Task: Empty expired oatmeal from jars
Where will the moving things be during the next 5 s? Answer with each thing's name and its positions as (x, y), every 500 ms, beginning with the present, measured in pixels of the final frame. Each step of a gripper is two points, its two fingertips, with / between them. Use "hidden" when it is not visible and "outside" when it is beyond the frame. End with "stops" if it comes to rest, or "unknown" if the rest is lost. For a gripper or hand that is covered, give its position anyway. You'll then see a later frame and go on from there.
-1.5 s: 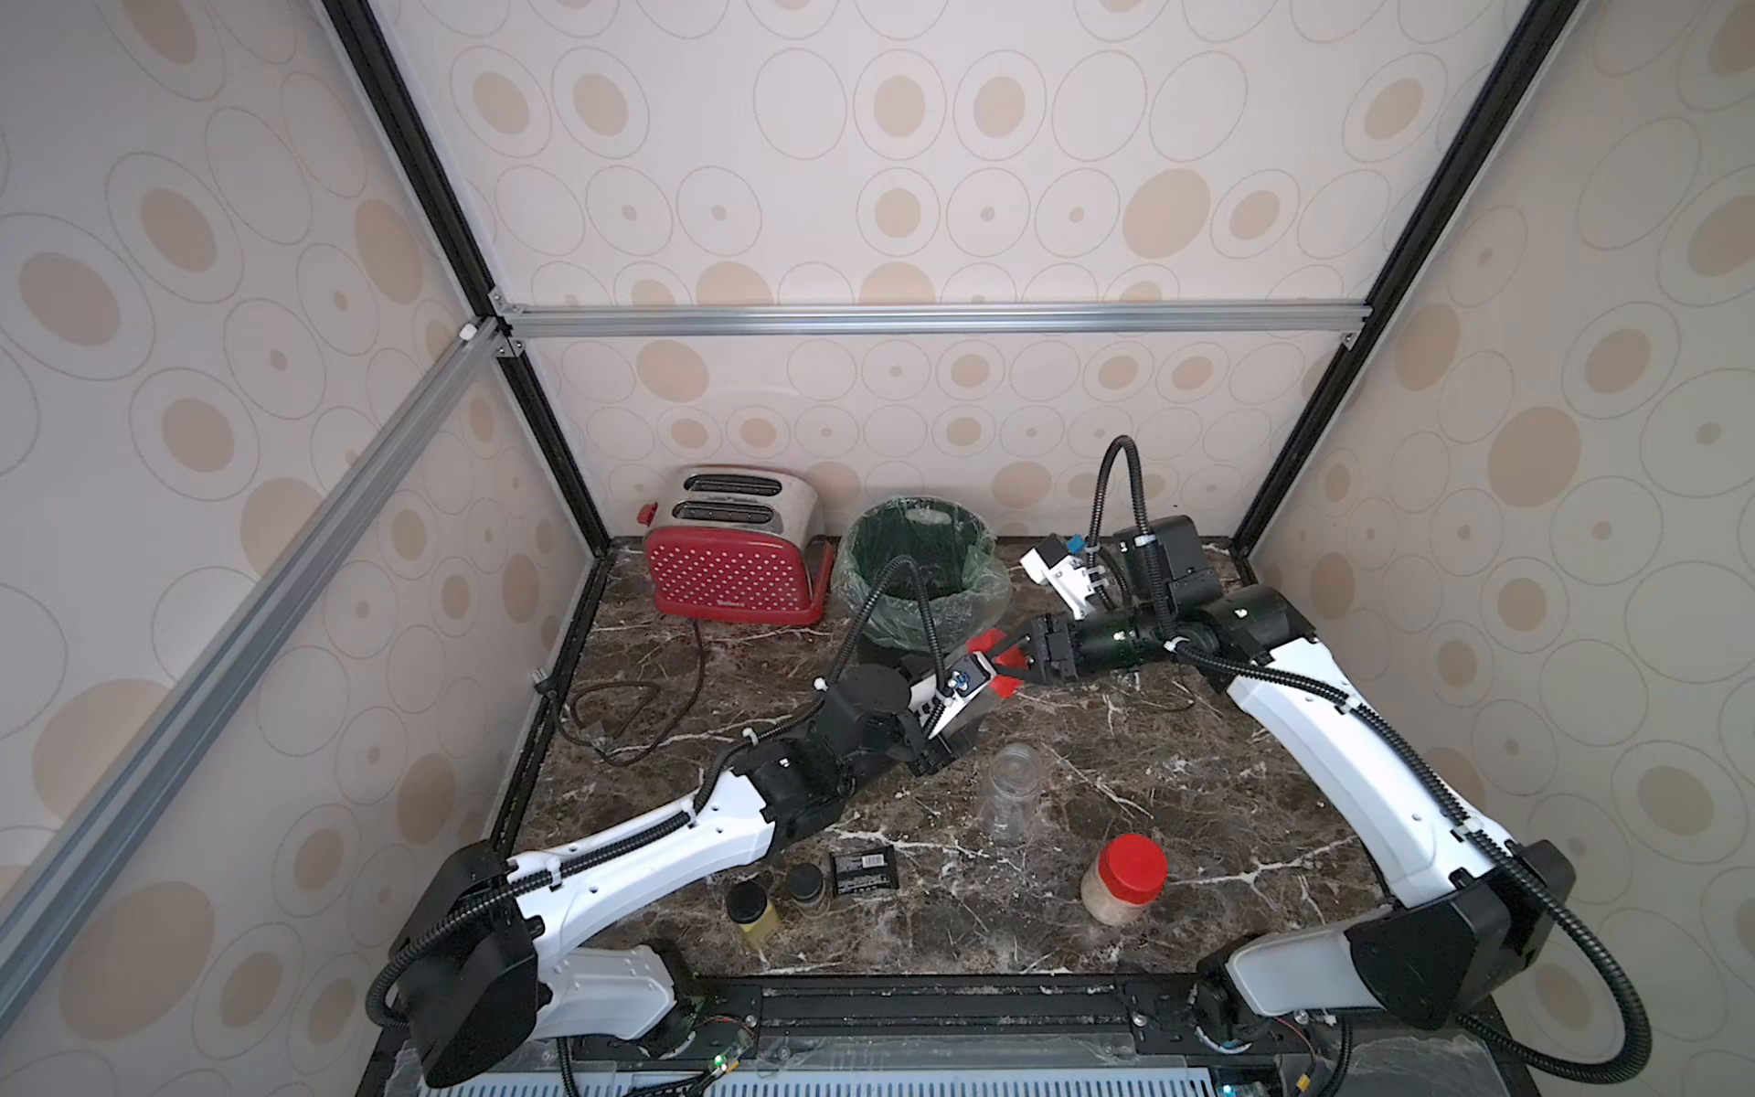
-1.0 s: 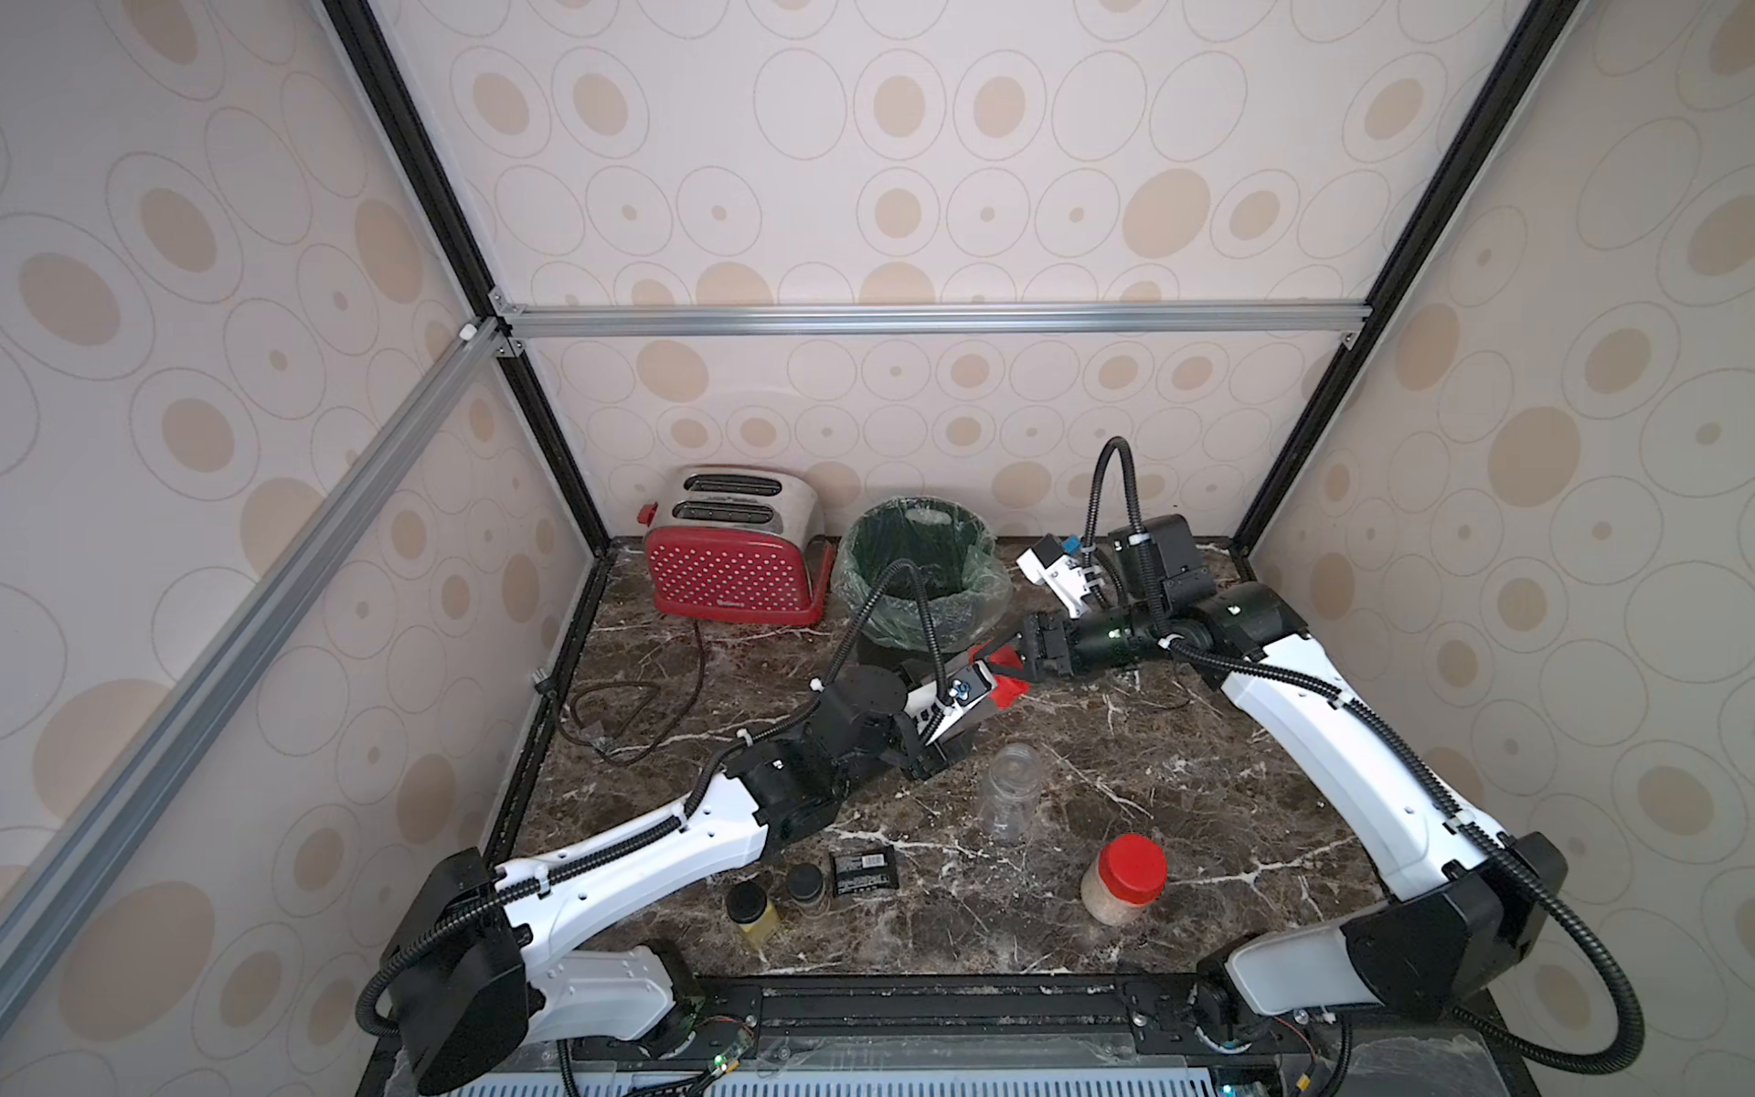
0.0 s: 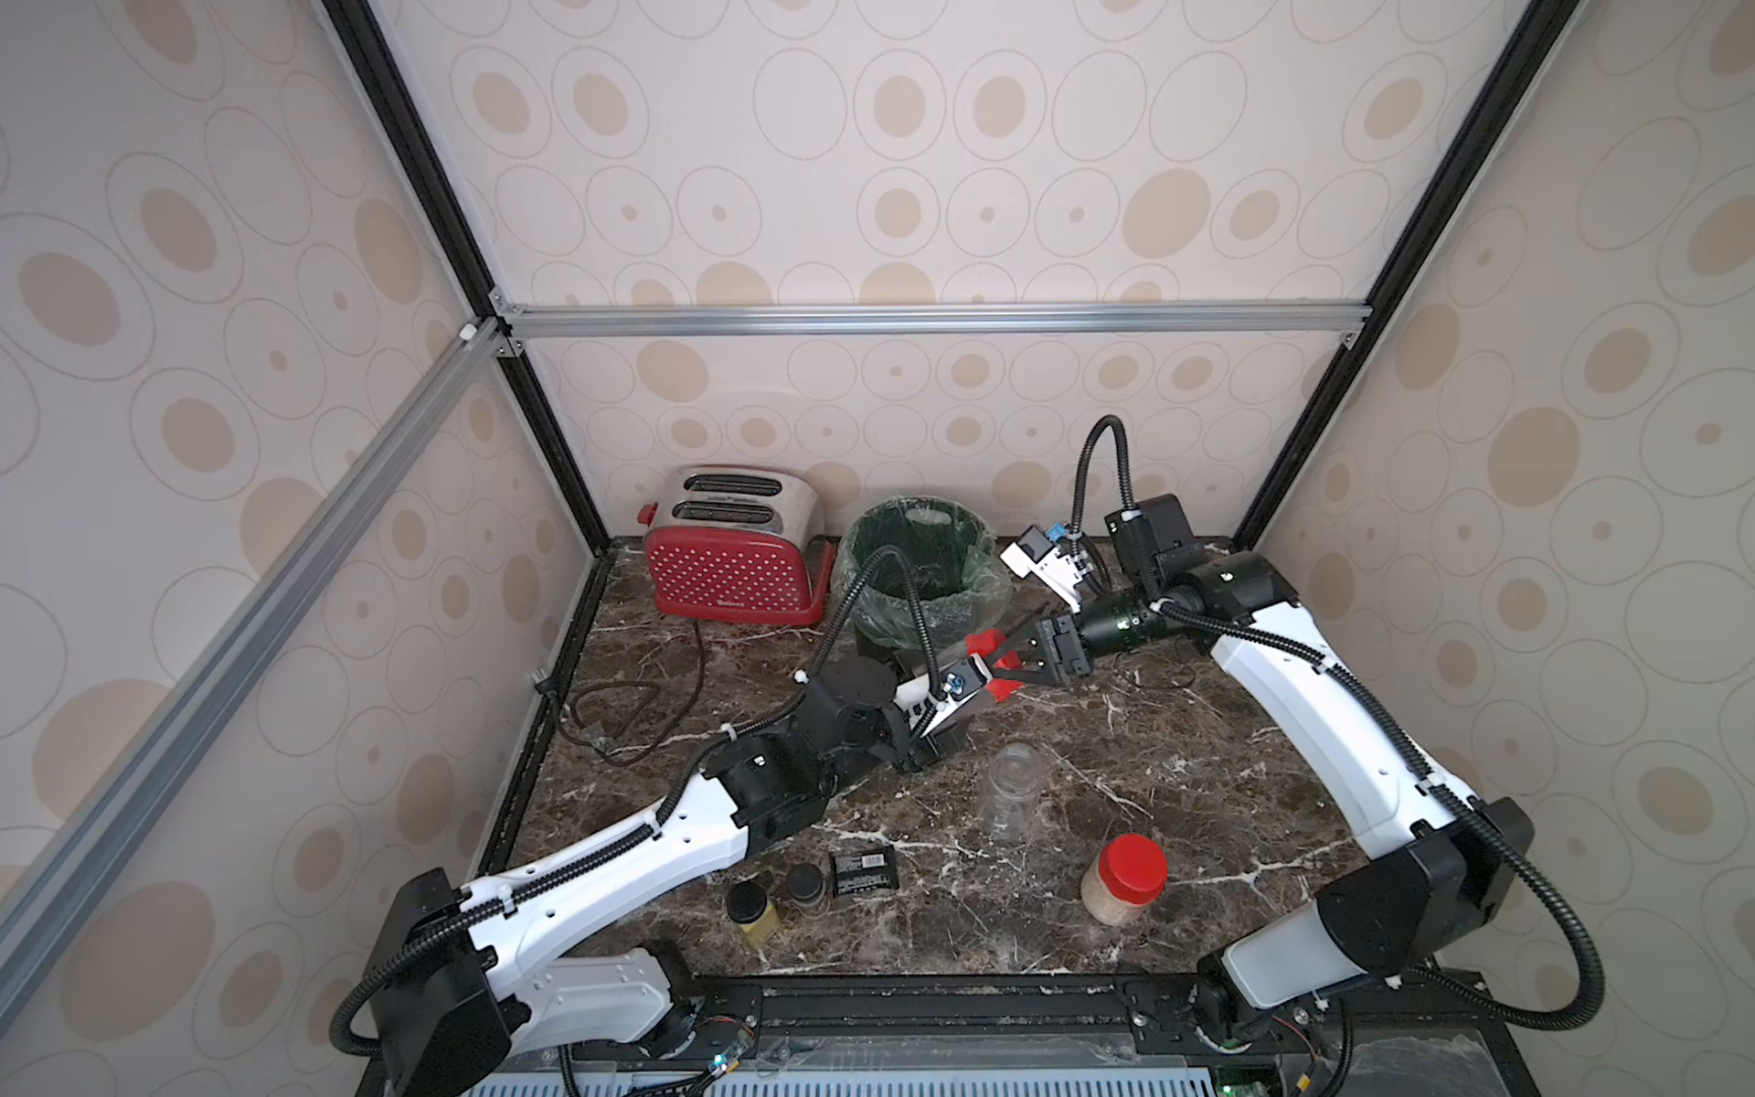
clear plastic oatmeal jar: (952, 691) (952, 689) (952, 686) (941, 670) (949, 669) (957, 677) (960, 664) (954, 653) (982, 639) stops
red screw lid: (993, 664) (991, 659) (990, 654) (977, 635) (987, 629) (993, 639) (998, 625) (990, 614) (1020, 606) stops
robot's left gripper: (937, 660)/(971, 715) (939, 653)/(974, 709) (931, 649)/(968, 703) (922, 638)/(961, 691) (926, 633)/(967, 687) (937, 640)/(976, 694) (941, 634)/(981, 686) (939, 628)/(980, 678) (963, 611)/(1001, 664) stops
robot's right gripper: (981, 669)/(992, 654) (980, 641)/(996, 632) (955, 644)/(988, 652) (949, 637)/(971, 633) (960, 648)/(953, 598) (958, 601)/(980, 563) (999, 602)/(1048, 583) (999, 618)/(1045, 615) (996, 588)/(1038, 588) (998, 592)/(1032, 595) (992, 595)/(1016, 589)

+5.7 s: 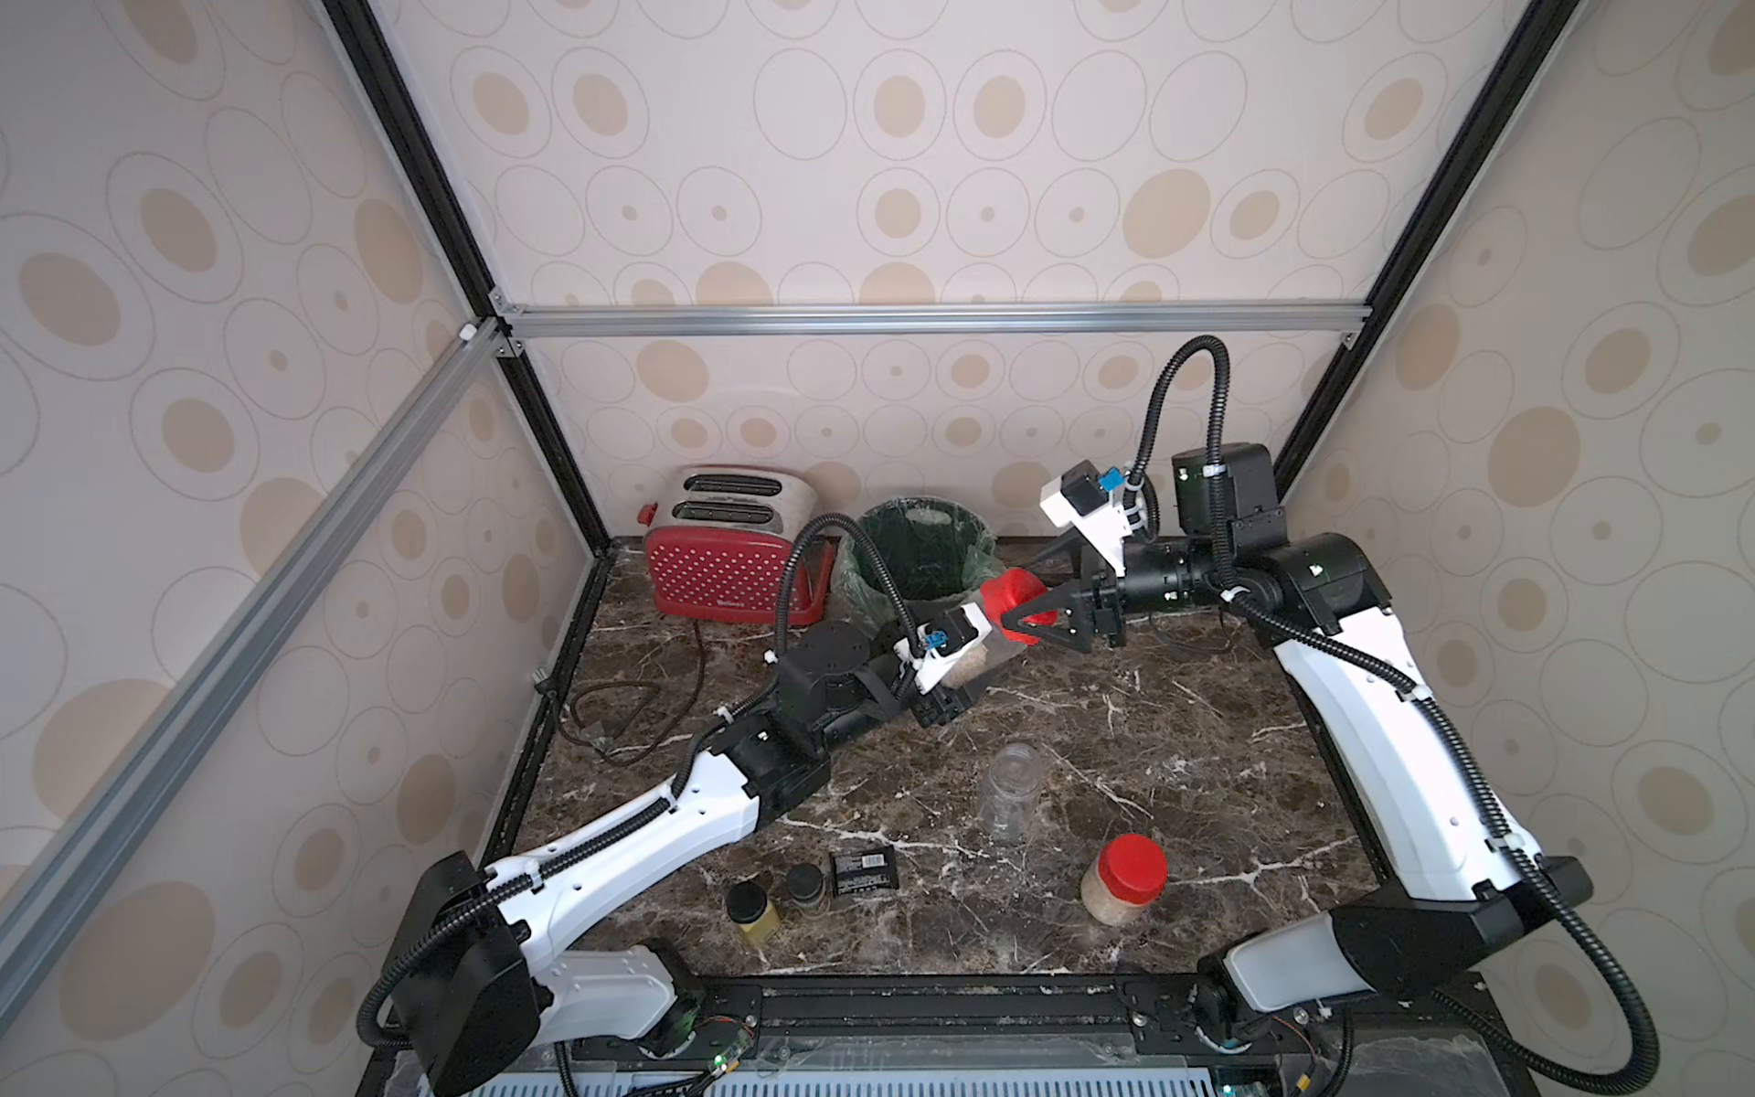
red screw lid: (1017, 606) (1016, 608) (1020, 615) (1021, 621) (1020, 623) (1019, 623) (1014, 613) (1026, 592) (1055, 595) (1098, 688) (1102, 719)
robot's left gripper: (965, 605)/(1002, 661) (963, 616)/(1000, 670) (968, 622)/(1004, 675) (971, 624)/(1005, 677) (971, 624)/(1005, 678) (971, 624)/(1005, 677) (969, 622)/(1004, 676) (966, 617)/(1003, 671) (952, 637)/(989, 690) stops
robot's right gripper: (1003, 619)/(1010, 578) (986, 613)/(1000, 570) (996, 584)/(1039, 582) (993, 597)/(1042, 597) (992, 605)/(1033, 604) (990, 613)/(1031, 609) (993, 615)/(1023, 608) (1004, 621)/(1011, 581) (1049, 580)/(1073, 566) (1076, 679)/(1116, 690) (1084, 702)/(1125, 712)

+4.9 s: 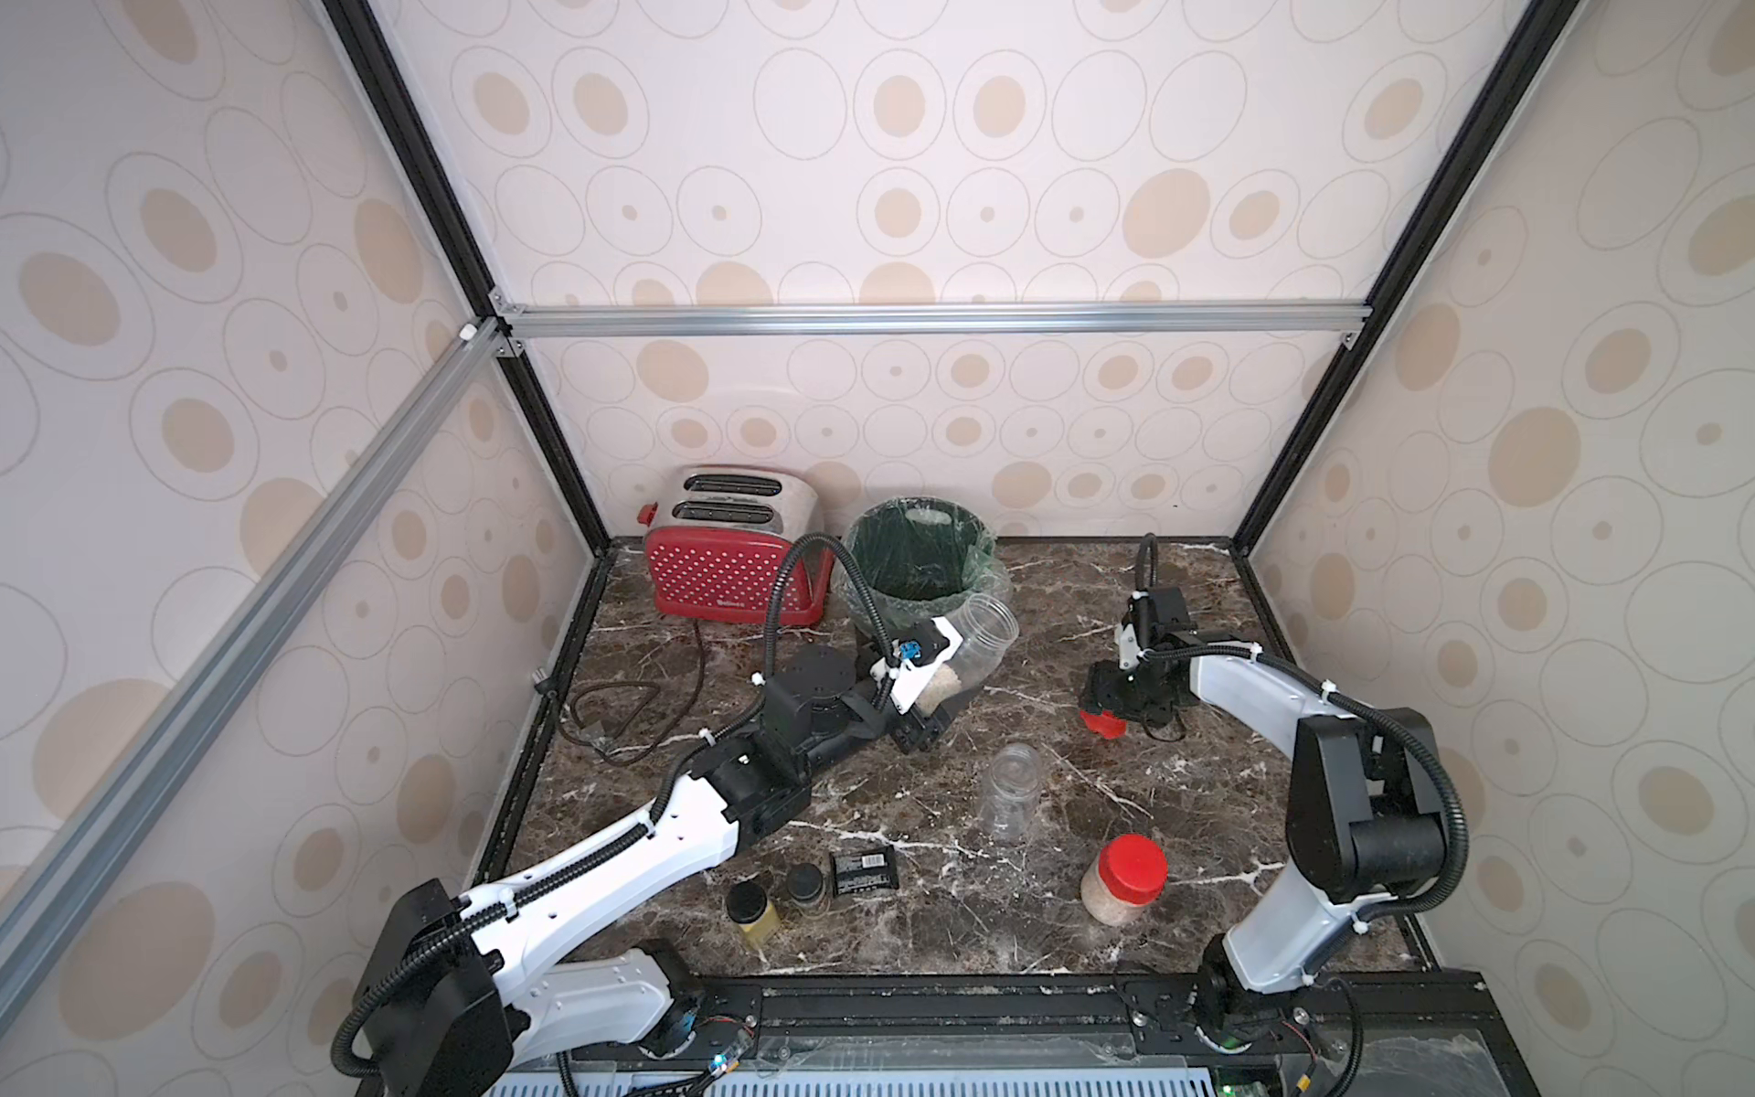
clear plastic oatmeal jar: (962, 647) (976, 644) (993, 639) (993, 647) (990, 650) (982, 609) (974, 605) (967, 602) (952, 598) (943, 546) (930, 534)
robot's left gripper: (940, 637)/(979, 686) (944, 639)/(983, 687) (965, 623)/(1000, 676) (972, 632)/(1003, 686) (966, 624)/(1005, 690) (944, 603)/(997, 675) (931, 575)/(990, 642) (941, 586)/(982, 638) (920, 589)/(963, 638) (891, 539)/(943, 581) (868, 526)/(921, 557)
robot's right gripper: (1083, 703)/(1124, 713) (1078, 703)/(1135, 715) (1058, 635)/(1106, 626) (982, 664)/(1012, 634) (962, 659)/(985, 640) (967, 611)/(987, 612) (964, 601)/(977, 612) (959, 599)/(970, 612) (954, 597)/(972, 610) (1001, 599)/(1042, 579) (993, 587)/(1038, 535)

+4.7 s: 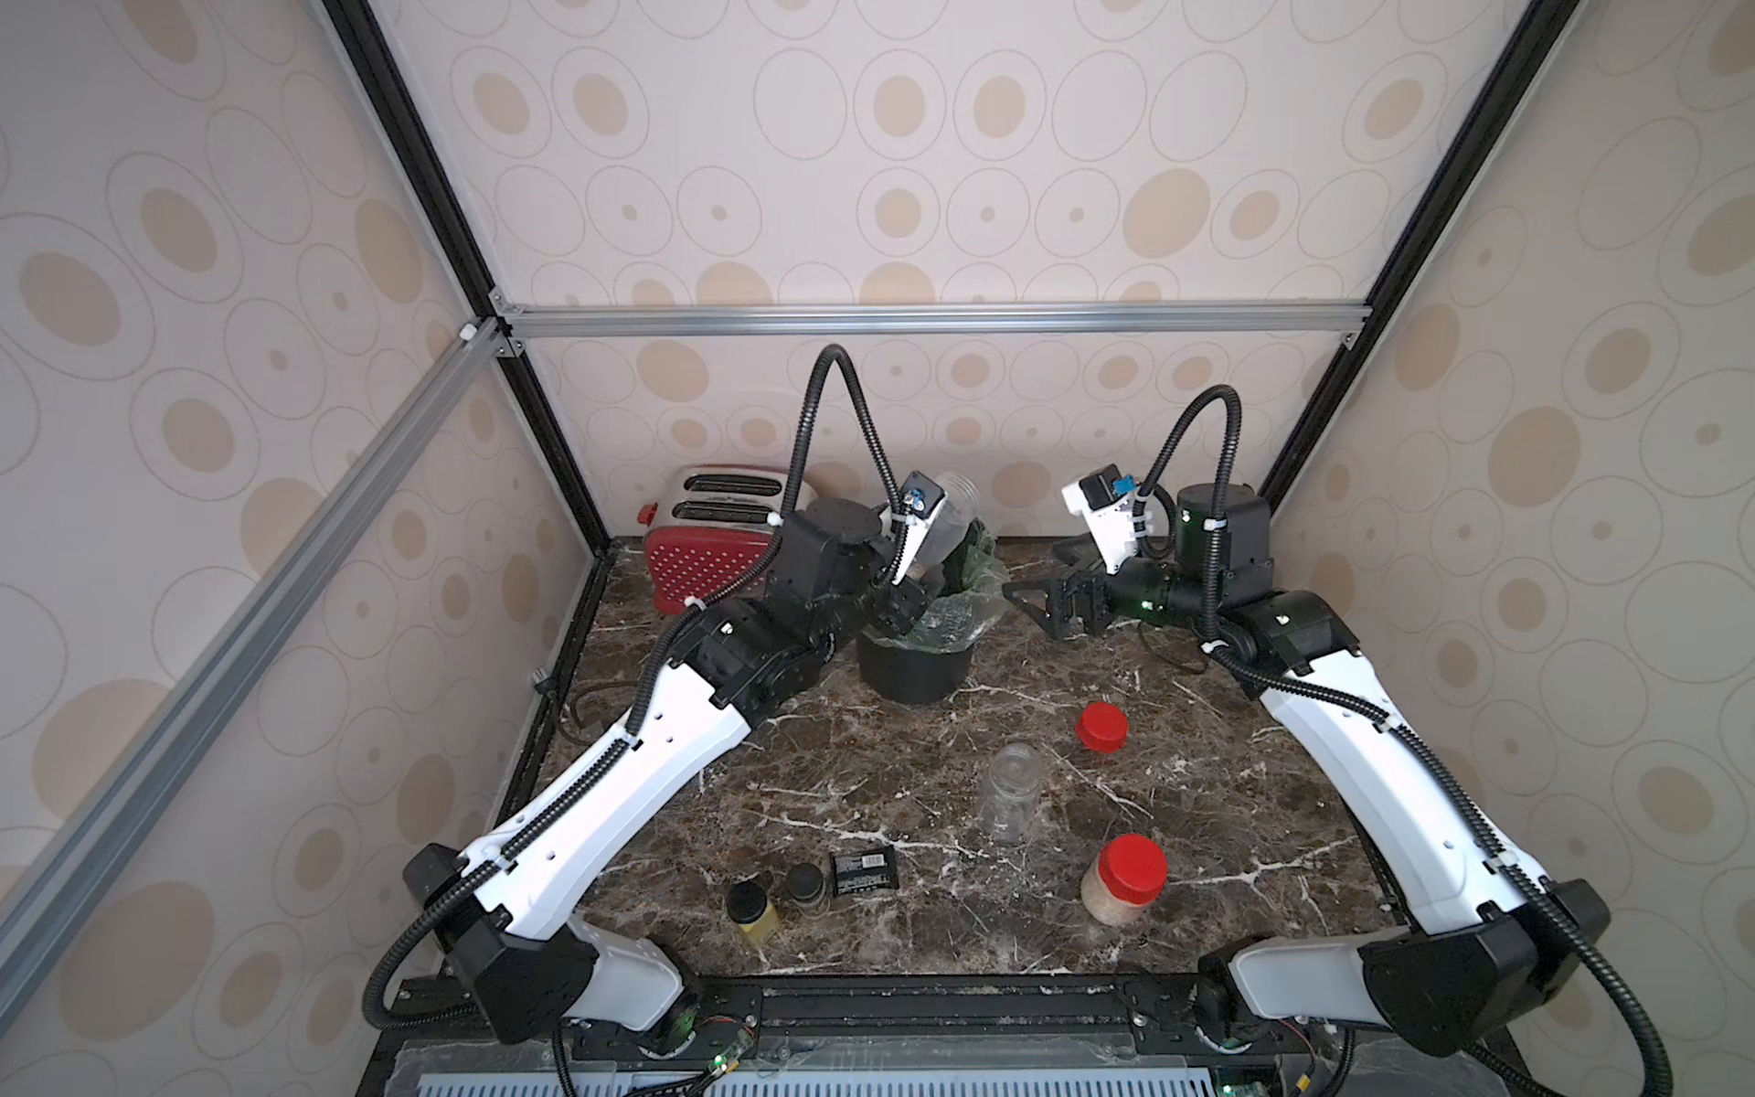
clear plastic oatmeal jar: (935, 527) (927, 538) (916, 548) (901, 551) (906, 543) (927, 529) (907, 536) (887, 542) (889, 545) (896, 547) (905, 546)
robot's left gripper: (879, 527)/(932, 565) (878, 536)/(930, 564) (867, 556)/(921, 570) (873, 573)/(927, 567) (893, 579)/(939, 549) (925, 559)/(955, 513) (898, 563)/(931, 520) (860, 565)/(910, 547) (880, 577)/(928, 552) (906, 570)/(936, 523) (908, 578)/(929, 524)
robot's right gripper: (1005, 588)/(1052, 552) (981, 586)/(1024, 532) (972, 591)/(1010, 535) (963, 592)/(999, 534) (958, 589)/(991, 529) (956, 583)/(989, 522) (956, 582)/(989, 522) (961, 579)/(996, 519) (951, 580)/(987, 519) (948, 571)/(987, 512) (934, 572)/(968, 510)

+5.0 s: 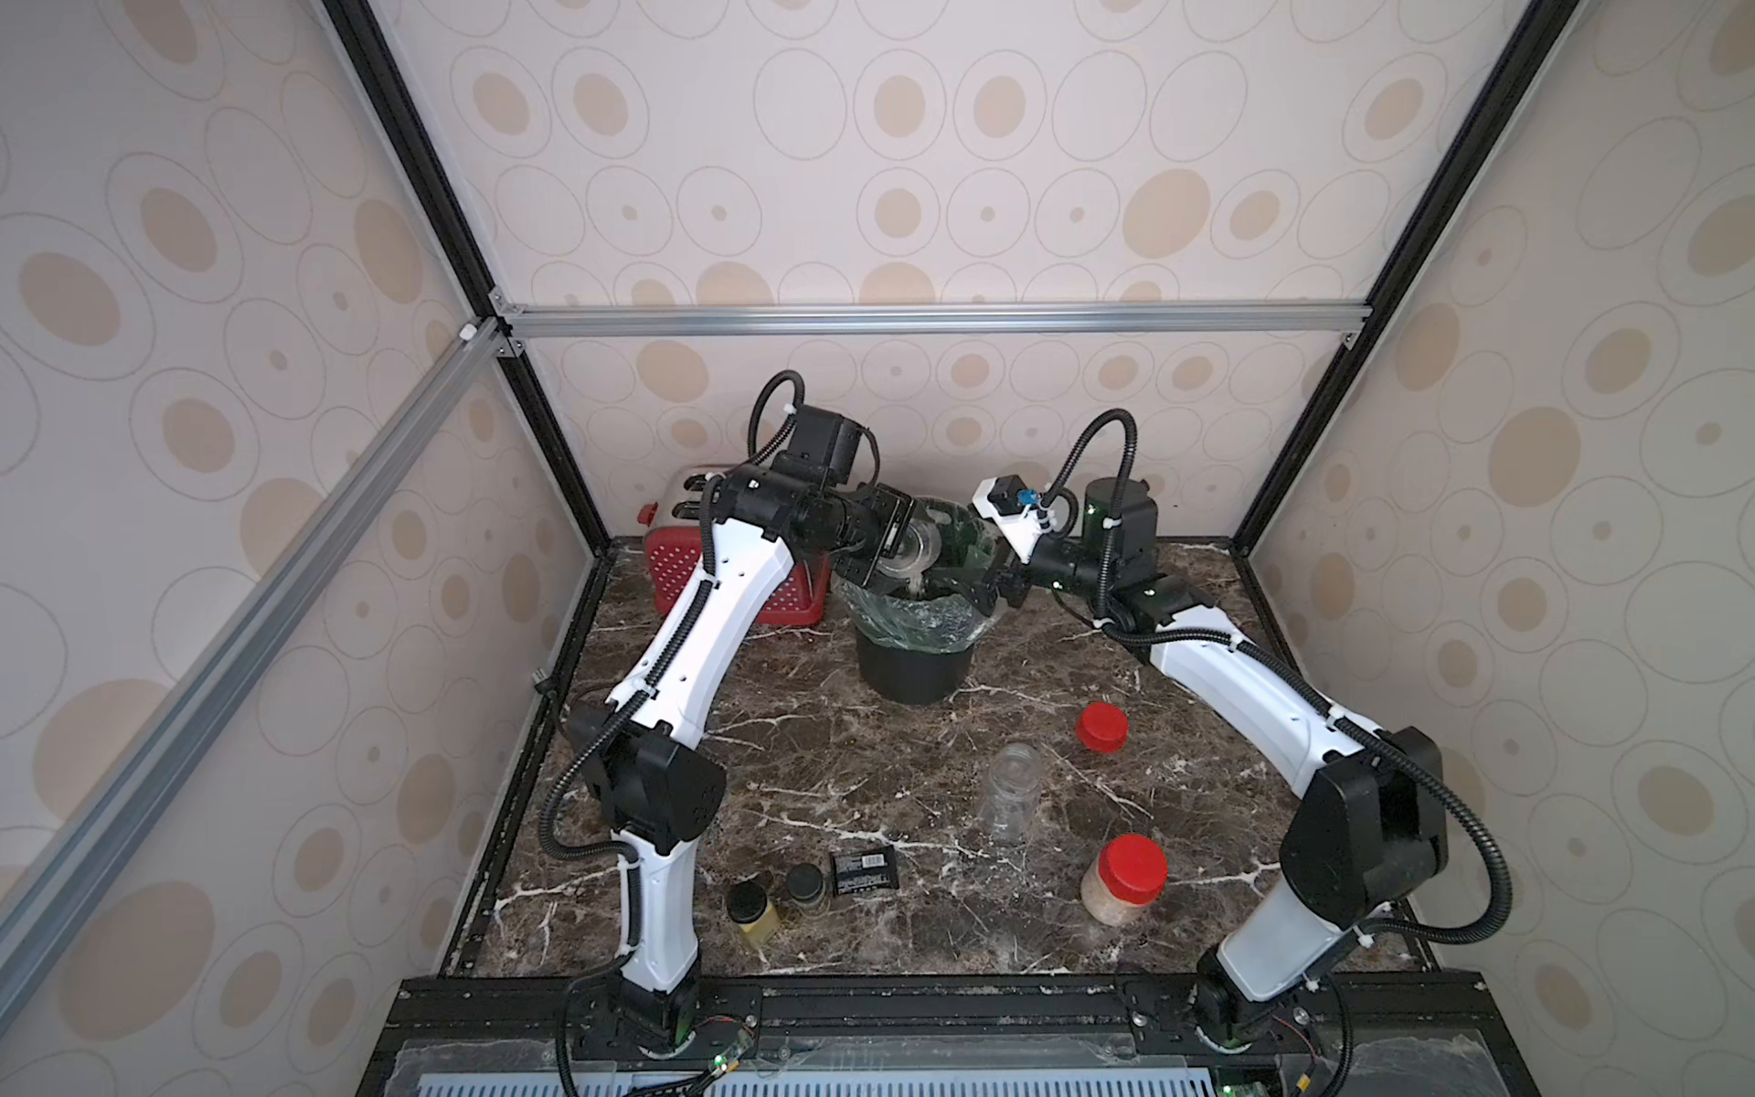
clear plastic oatmeal jar: (905, 546) (910, 543) (913, 540) (913, 540) (914, 538) (916, 532) (914, 526) (912, 506) (914, 493) (914, 506) (904, 507)
robot's left gripper: (908, 578)/(929, 524) (912, 578)/(935, 524) (914, 574)/(937, 519) (918, 573)/(941, 518) (919, 570)/(942, 515) (918, 567)/(951, 493) (841, 547)/(885, 484) (769, 545)/(836, 506) (738, 562)/(816, 539) (761, 558)/(838, 546) (785, 557)/(858, 551)
robot's right gripper: (934, 572)/(968, 510) (926, 582)/(944, 504) (914, 575)/(927, 497) (907, 570)/(917, 500) (908, 565)/(917, 503) (907, 560)/(917, 500) (905, 562)/(914, 504) (898, 533)/(916, 484) (886, 525)/(918, 500) (895, 514)/(930, 492) (882, 549)/(910, 509)

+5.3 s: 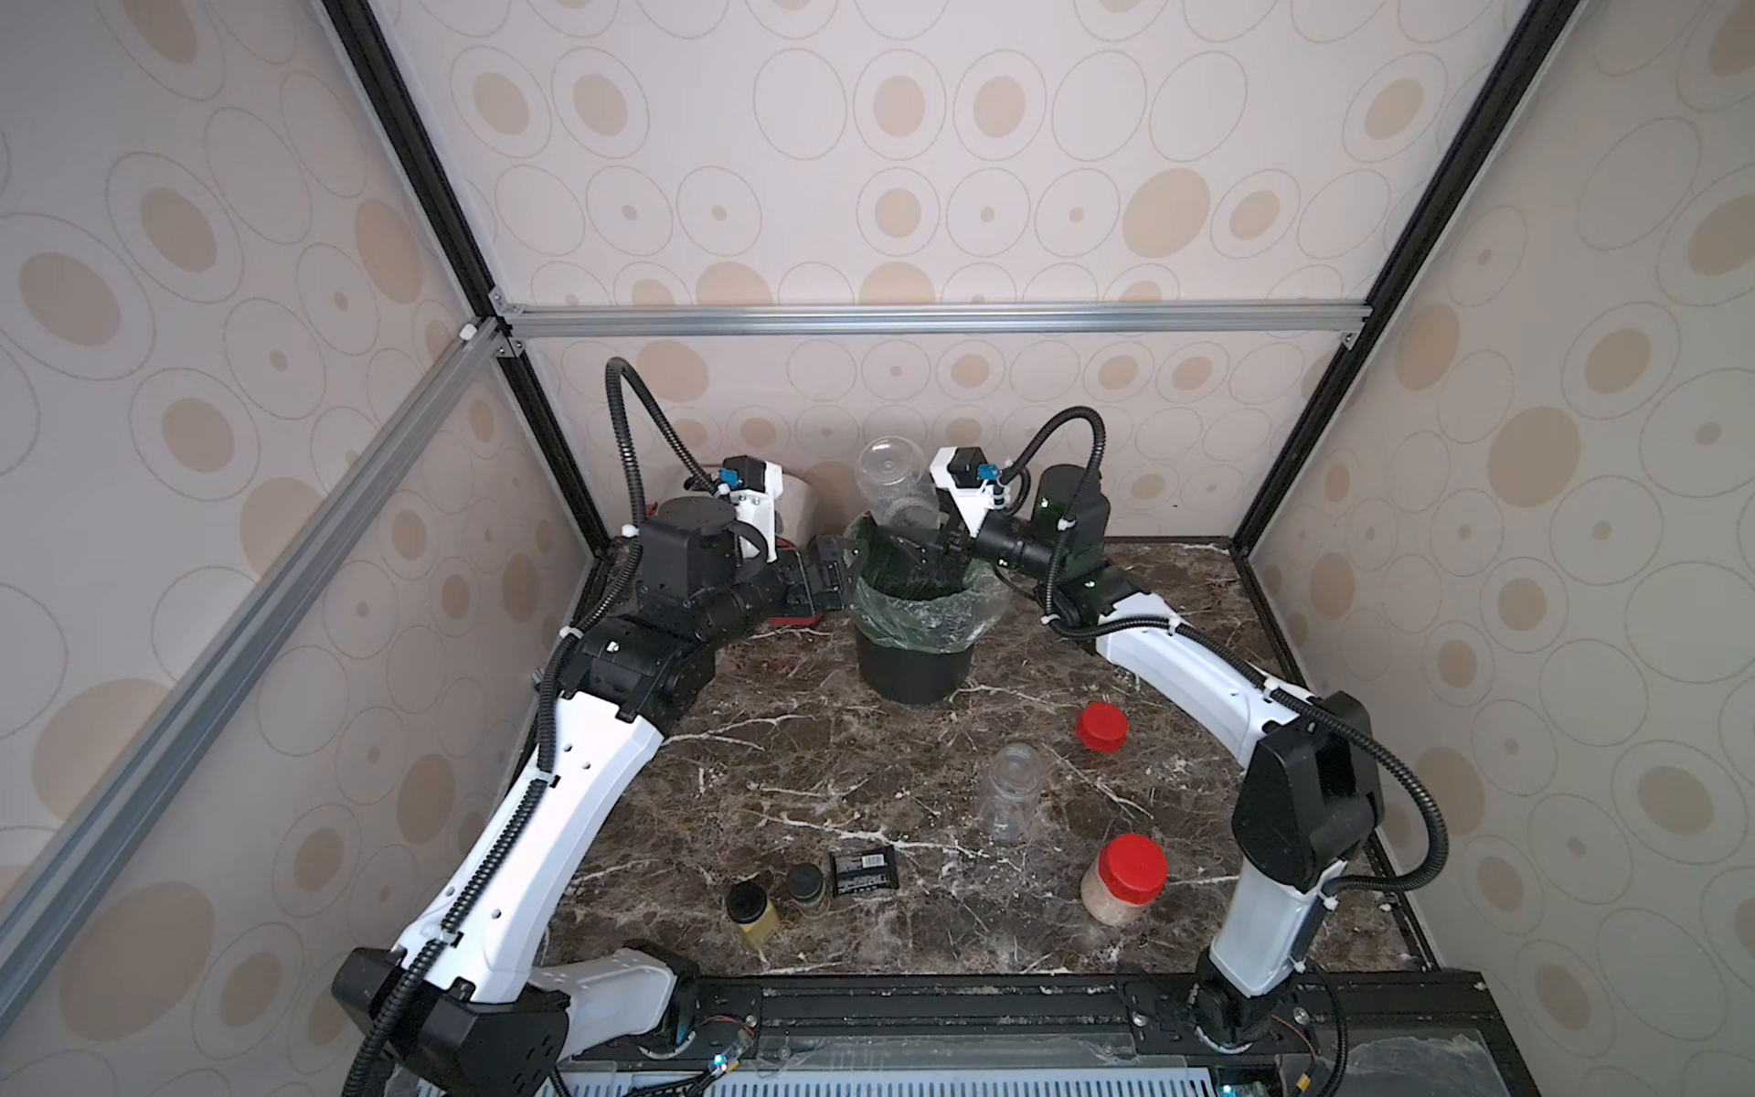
clear plastic oatmeal jar: (899, 494) (893, 506) (888, 513) (888, 513) (888, 514) (904, 507) (926, 489) (935, 469) (946, 469) (949, 472) (1037, 518)
robot's left gripper: (795, 552)/(866, 549) (813, 552)/(881, 552) (831, 529)/(899, 531) (857, 512)/(919, 512) (858, 507)/(910, 505) (872, 512)/(912, 488) (888, 494)/(900, 453) (902, 478)/(905, 434) (924, 480)/(925, 436) (927, 488)/(935, 431) (887, 552)/(931, 519)
robot's right gripper: (881, 528)/(907, 481) (881, 544)/(903, 495) (879, 555)/(898, 505) (876, 557)/(895, 508) (876, 556)/(896, 509) (890, 532)/(927, 492) (985, 473)/(1010, 480) (973, 474)/(985, 493) (954, 454)/(959, 469) (954, 456)/(958, 468) (1038, 508)/(1069, 515)

